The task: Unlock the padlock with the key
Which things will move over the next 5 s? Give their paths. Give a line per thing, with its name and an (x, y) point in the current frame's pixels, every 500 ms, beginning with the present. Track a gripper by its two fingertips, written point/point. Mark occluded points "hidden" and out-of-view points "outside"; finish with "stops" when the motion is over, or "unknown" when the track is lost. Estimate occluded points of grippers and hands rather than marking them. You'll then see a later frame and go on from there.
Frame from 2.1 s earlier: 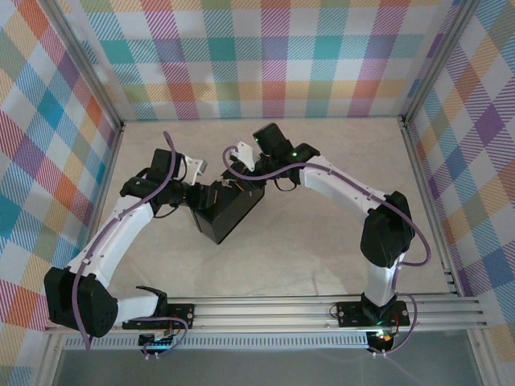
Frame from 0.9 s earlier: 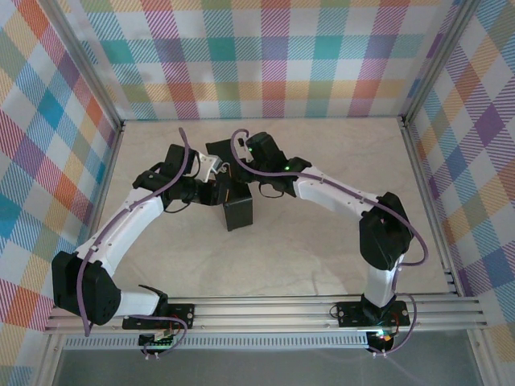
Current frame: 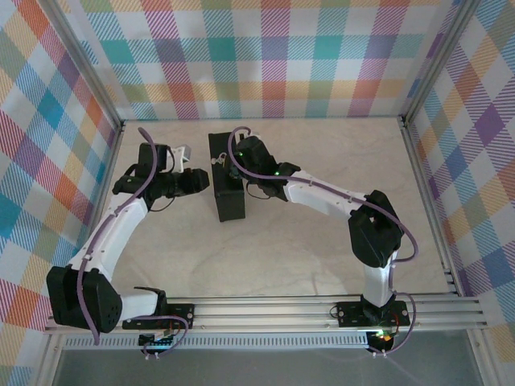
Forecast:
small black padlock: (227, 160) (226, 158) hidden (262, 145) (307, 192) (311, 197) stops
robot's left gripper: (200, 182)/(209, 180) (207, 180)/(216, 178) (199, 184)/(209, 181) (186, 184)/(198, 179) (177, 186)/(192, 181) (172, 185)/(188, 180) (168, 187)/(186, 180) (165, 187)/(183, 179) (164, 189)/(183, 181) (164, 192)/(183, 184) (184, 187)/(202, 180)
robot's right gripper: (230, 160)/(237, 161) (227, 159)/(234, 159) (224, 156)/(232, 155) (262, 144)/(270, 145) (308, 191)/(315, 192) (297, 183)/(318, 183) (235, 163)/(260, 155) (221, 170)/(246, 161) (215, 178)/(241, 168) (217, 177)/(239, 171) (238, 170)/(255, 174)

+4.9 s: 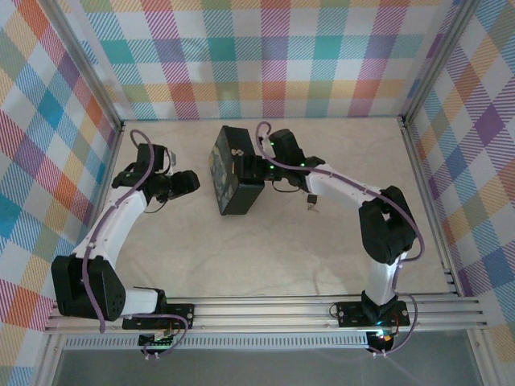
black tin box with Starry Night lid: (236, 170) (232, 177) (225, 178) (224, 182) (223, 185) (223, 185) (216, 185) (207, 186) stops
robot's left gripper: (177, 191)/(196, 184) (192, 183)/(209, 176) (189, 182)/(206, 175) (188, 184)/(205, 177) (179, 183)/(198, 175) (170, 183)/(196, 173) (167, 187)/(194, 177) (159, 186)/(186, 175) (166, 190)/(193, 180) (166, 187)/(193, 178) (165, 186)/(192, 176)
robot's right gripper: (234, 170)/(253, 172) (238, 177)/(252, 183) (233, 179)/(247, 187) (236, 191)/(253, 198) (238, 191)/(257, 196) (251, 181)/(270, 184) (229, 202)/(247, 202) (210, 205)/(227, 204) (229, 187)/(246, 189) (221, 192)/(237, 195) (217, 190)/(232, 193)

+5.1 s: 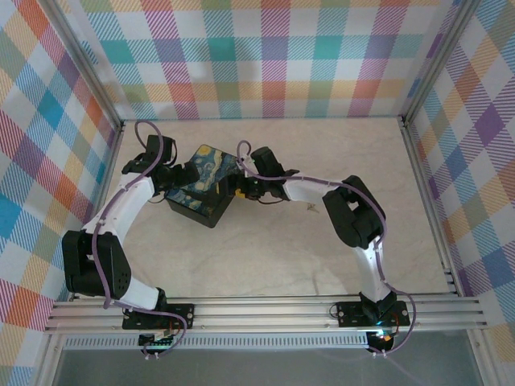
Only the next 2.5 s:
black tin box with Starry Night lid: (206, 186) (207, 186) (208, 184) (214, 183) stops
robot's left gripper: (165, 186)/(192, 175) (147, 190)/(174, 181) (145, 192)/(172, 183) (155, 186)/(182, 180) (161, 184)/(187, 180) (161, 183)/(188, 180)
robot's right gripper: (218, 191)/(234, 194) (257, 177)/(276, 177) (330, 171)/(356, 174) (341, 187)/(368, 189) (340, 185)/(366, 186) (340, 184)/(366, 185)

